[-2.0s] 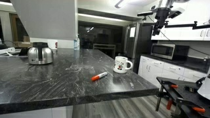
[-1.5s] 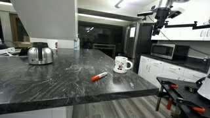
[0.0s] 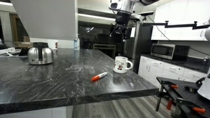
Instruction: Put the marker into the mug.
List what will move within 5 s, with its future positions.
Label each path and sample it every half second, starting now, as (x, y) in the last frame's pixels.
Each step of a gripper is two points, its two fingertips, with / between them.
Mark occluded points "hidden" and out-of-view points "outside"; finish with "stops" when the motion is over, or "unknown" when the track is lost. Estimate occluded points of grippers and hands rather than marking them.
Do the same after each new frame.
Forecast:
gripper: (111, 41)/(121, 45) (108, 48)/(119, 53) (108, 50)/(119, 55) (98, 59)/(111, 63) (91, 69)/(105, 73) (86, 74)/(98, 78) (87, 76)/(93, 78) (89, 78)/(91, 78) (87, 76)/(94, 78) (87, 71)/(99, 74) (87, 74)/(99, 76)

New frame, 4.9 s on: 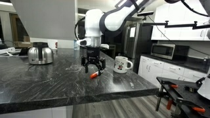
orange-capped marker: (96, 74) (96, 74) (92, 70) (94, 61) (101, 53) (108, 50) (116, 54) (120, 55) (122, 55) (122, 59) (122, 62)
gripper: (87, 73)/(99, 75) (90, 76)/(97, 77) (89, 73)/(93, 74) (92, 62)/(96, 63) (98, 52)/(102, 53) (105, 46)/(109, 47) (113, 52)/(116, 53) (117, 53)/(120, 53) (119, 53)/(122, 54) (116, 52)/(121, 53) (111, 49)/(122, 51)

